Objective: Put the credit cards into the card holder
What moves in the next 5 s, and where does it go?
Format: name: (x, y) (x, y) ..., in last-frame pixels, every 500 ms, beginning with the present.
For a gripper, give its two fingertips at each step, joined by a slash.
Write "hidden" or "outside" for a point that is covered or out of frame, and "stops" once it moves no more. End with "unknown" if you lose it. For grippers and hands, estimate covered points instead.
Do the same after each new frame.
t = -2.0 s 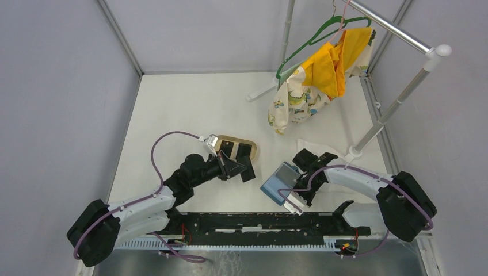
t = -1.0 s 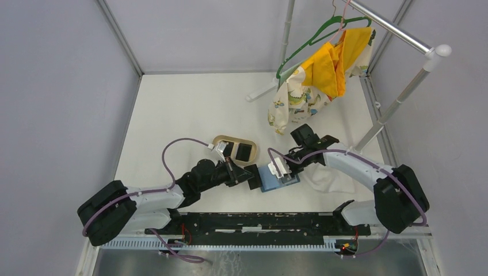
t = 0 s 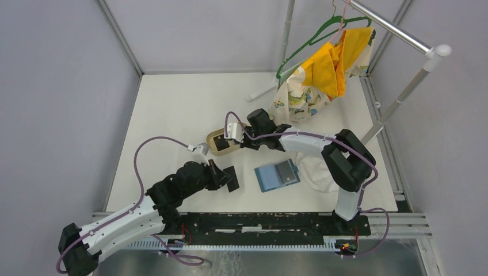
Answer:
black credit card: (231, 178) (249, 176) (267, 171) (270, 171) (270, 172) stops
robot's left gripper: (231, 176)/(231, 176) (251, 171)/(251, 171) (270, 169)/(270, 169) stops
robot's right gripper: (244, 143)/(244, 142) (275, 150)/(275, 145) (290, 168)/(292, 160) stops

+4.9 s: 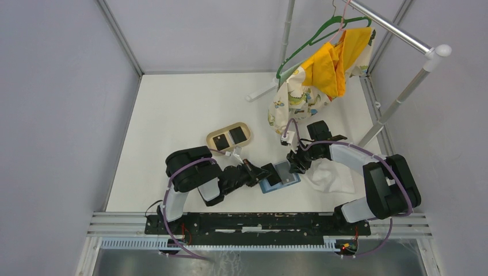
robot's left gripper: (271, 172)/(271, 172) (274, 173)/(274, 173) (275, 174)/(275, 174) (276, 174)/(276, 174) (277, 174)/(277, 174) (280, 173)/(280, 173) (281, 173)/(281, 173) stops
robot's right gripper: (290, 171)/(292, 163) (290, 171)/(292, 163) (290, 171)/(292, 163) (290, 171)/(292, 163) (290, 171)/(292, 163) (290, 171)/(292, 163) (291, 165)/(293, 156) (279, 180)/(279, 180) (273, 184)/(273, 184) (277, 178)/(277, 178) (283, 174)/(283, 174)

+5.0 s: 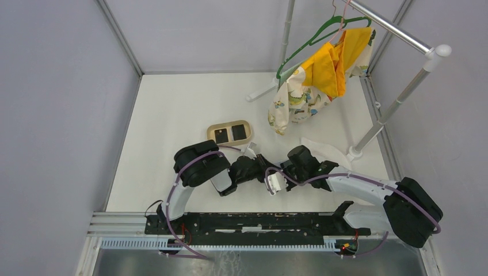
blue card holder: (283, 175) (284, 175) (283, 175) (283, 175) (284, 175) (284, 175) (284, 175) (283, 175) (273, 178) (269, 179) (266, 181)
black credit card: hidden (292, 172) (292, 172) (292, 172) (292, 172) (292, 172) (293, 172) (291, 172) (280, 175) (276, 176) (273, 178)
robot's left gripper: (284, 172)/(285, 171) (279, 172)/(282, 170) (267, 160)/(268, 160) (274, 169)/(274, 169) (272, 171)/(272, 171) (271, 170)/(271, 170) (260, 159)/(270, 159) (252, 173)/(263, 173) (250, 182)/(262, 178) (242, 182)/(253, 178) (243, 182)/(255, 177)
robot's right gripper: (284, 174)/(284, 174) (289, 169)/(288, 167) (280, 170)/(280, 169) (278, 169)/(278, 168) (282, 167)/(282, 167) (284, 165)/(284, 164) (293, 163)/(293, 158) (299, 166)/(299, 163) (287, 170)/(287, 167) (281, 174)/(281, 171) (280, 174)/(281, 171)

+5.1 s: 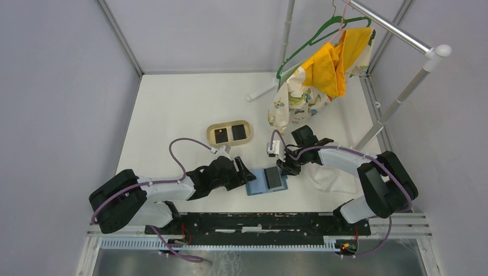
blue card holder: (266, 181) (265, 182) (263, 182) (263, 182) (263, 182) (264, 182) (267, 183) (270, 183) (275, 184) stops
robot's left gripper: (244, 182)/(255, 177) (253, 179)/(258, 176) (265, 173)/(270, 172) (242, 169)/(257, 167) (236, 176)/(248, 172) (244, 177)/(252, 174) (253, 175)/(259, 173) (260, 177)/(265, 175) (270, 181)/(275, 178) (275, 179)/(279, 177) (274, 181)/(275, 180)

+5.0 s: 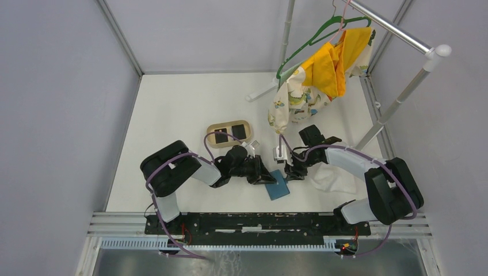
robot's right gripper: (286, 179)/(285, 171) (289, 186)/(283, 175) (284, 183)/(283, 181) (283, 177)/(283, 177) (284, 173)/(284, 173) (283, 172)/(284, 171) (282, 170)/(285, 166) (283, 174)/(280, 159) (281, 173)/(280, 168) (285, 165)/(285, 165) (286, 179)/(283, 167)

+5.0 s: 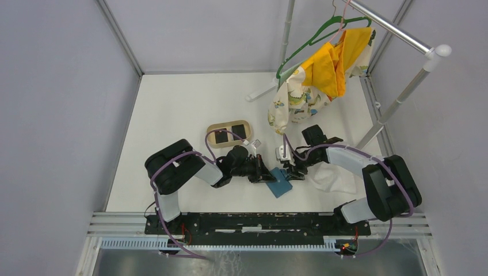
robot's right gripper: (286, 179)/(283, 167) (284, 174)/(284, 167) (286, 164)/(288, 155) (282, 159)/(283, 138) (283, 173)/(284, 156) (285, 163)/(285, 163) (275, 155)/(275, 153) (285, 170)/(286, 162) (286, 166)/(286, 166) (279, 164)/(279, 164) (282, 171)/(281, 164)

